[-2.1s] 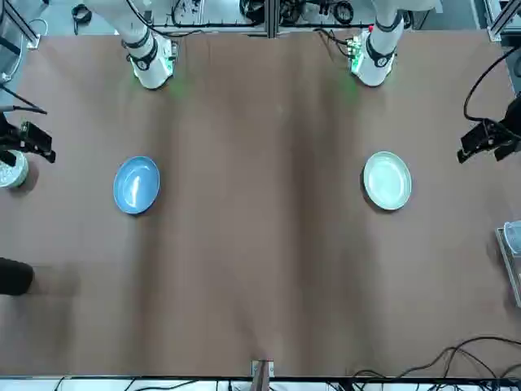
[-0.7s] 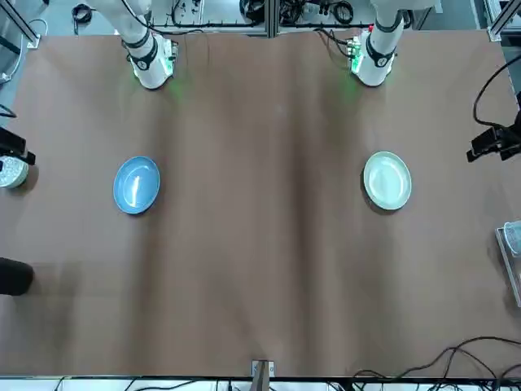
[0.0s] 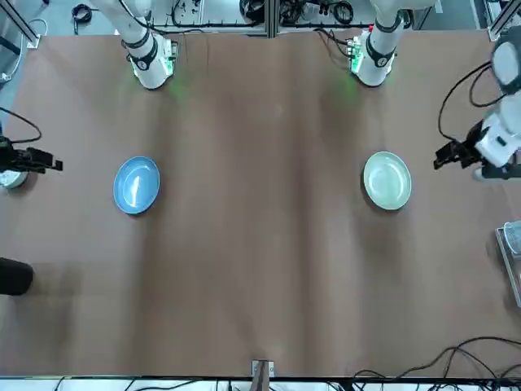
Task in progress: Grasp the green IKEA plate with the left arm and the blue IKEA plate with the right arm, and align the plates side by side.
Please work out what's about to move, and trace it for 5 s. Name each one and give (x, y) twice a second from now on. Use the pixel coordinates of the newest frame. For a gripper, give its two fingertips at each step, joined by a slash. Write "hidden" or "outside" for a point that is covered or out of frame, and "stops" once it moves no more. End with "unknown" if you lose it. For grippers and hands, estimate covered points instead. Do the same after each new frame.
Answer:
blue plate: (137, 185) (137, 185) (137, 185) (137, 185) (138, 185) (141, 186) (148, 188) (158, 189) (170, 192) (186, 194) (200, 195)
left gripper: (62, 169)/(43, 173) (85, 172)/(73, 173) (101, 175)/(90, 177) (113, 177)/(104, 180) (121, 179)/(113, 182) (128, 181)/(120, 183) (134, 183)/(127, 186) (143, 187)/(136, 190) (155, 193)/(148, 195) (169, 198)/(162, 199) (182, 201)/(177, 202)
right gripper: (436, 169)/(463, 168) (418, 174)/(443, 174) (417, 180)/(441, 180) (417, 183)/(440, 182) (411, 185)/(433, 184) (404, 186)/(424, 186) (400, 188)/(420, 188) (398, 187)/(416, 187) (395, 181)/(412, 181) (393, 180)/(409, 180) (386, 185)/(402, 184)

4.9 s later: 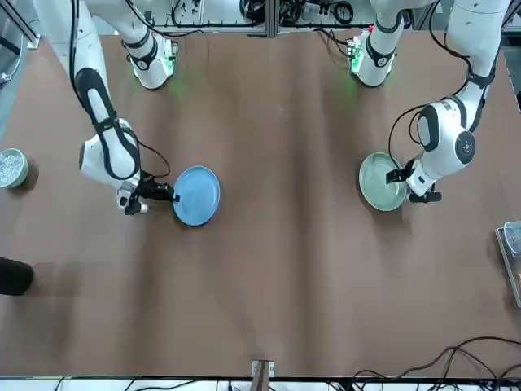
blue plate: (196, 195) (212, 195) (224, 195) (230, 195) (236, 195) (245, 196) (254, 197) (259, 199) (263, 202) (267, 204) (272, 205)
green plate: (383, 182) (378, 183) (370, 182) (364, 181) (361, 181) (356, 181) (348, 181) (344, 182) (343, 182) stops
left gripper: (179, 201)/(173, 202) (194, 199)/(189, 200) (205, 197)/(200, 198) (212, 196)/(207, 197) (217, 194)/(213, 195) (227, 192)/(222, 193) (236, 190)/(231, 191) (242, 191)/(237, 191) (246, 192)/(241, 192) (251, 193)/(246, 193) (256, 193)/(251, 193)
right gripper: (387, 183)/(403, 183) (382, 191)/(397, 190) (373, 197)/(388, 196) (368, 196)/(382, 196) (364, 193)/(379, 192) (359, 192)/(374, 191) (352, 193)/(367, 192) (348, 193)/(362, 191) (346, 191)/(360, 190) (344, 190)/(358, 189) (343, 193)/(356, 191)

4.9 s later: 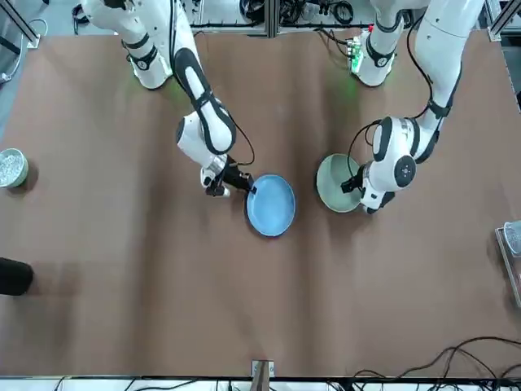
blue plate: (271, 205) (274, 206) (277, 209) (280, 210) stops
green plate: (340, 183) (337, 187) (335, 187) (333, 188) (329, 192) (330, 197) (331, 203) (333, 208) (333, 208) stops
left gripper: (255, 193)/(250, 193) (259, 191)/(254, 191) (261, 193)/(256, 193) (264, 192)/(259, 192) (268, 189)/(263, 190) (271, 188)/(266, 189) (271, 188)/(266, 189) (269, 190)/(265, 191) (270, 193)/(265, 193) (268, 198)/(262, 199) (251, 201)/(244, 205)
right gripper: (343, 192)/(357, 191) (342, 198)/(355, 195) (340, 199)/(352, 195) (338, 199)/(350, 196) (336, 200)/(348, 197) (342, 204)/(351, 200) (346, 210)/(354, 206) (348, 214)/(356, 210) (348, 217)/(356, 213) (349, 222)/(356, 217) (350, 227)/(358, 222)

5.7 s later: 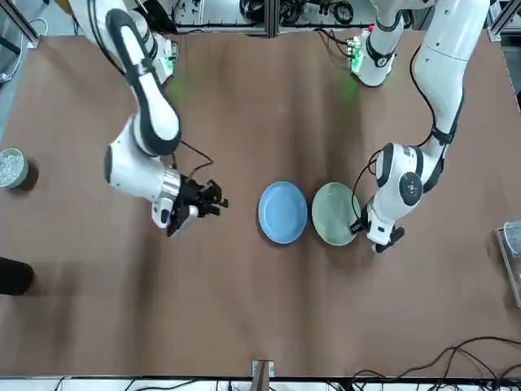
left gripper: (227, 206)/(218, 214) (198, 198)/(186, 207) (169, 189)/(154, 200) (141, 181)/(123, 192) (118, 171)/(94, 181) (92, 154)/(62, 162) (69, 130)/(33, 137) (56, 113)/(17, 118) (53, 113)/(13, 118) (49, 113)/(9, 118) (46, 114)/(6, 118)
right gripper: (353, 234)/(360, 230) (350, 235)/(358, 231) (347, 237)/(356, 233) (345, 238)/(354, 234) (345, 241)/(355, 237) (345, 245)/(356, 240) (345, 246)/(356, 241) (346, 248)/(358, 244) (353, 246)/(366, 242) (372, 225)/(392, 221) (394, 199)/(422, 195)

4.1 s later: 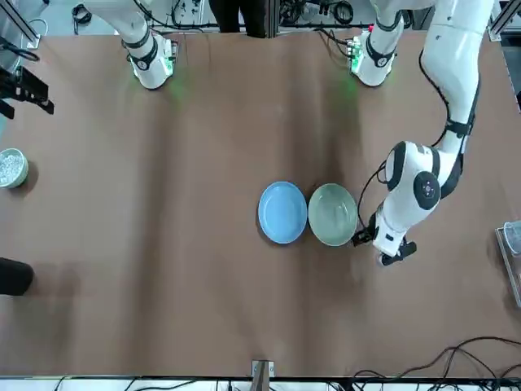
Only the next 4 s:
left gripper: (52, 113)/(12, 118) (49, 114)/(9, 118) (45, 114)/(5, 117) (43, 114)/(3, 117) stops
right gripper: (354, 246)/(368, 242) (376, 220)/(398, 216) (399, 194)/(427, 189) (413, 174)/(446, 170) (418, 168)/(451, 165) (429, 167)/(461, 168) (432, 165)/(465, 167) (444, 165)/(479, 164) (451, 166)/(486, 165)

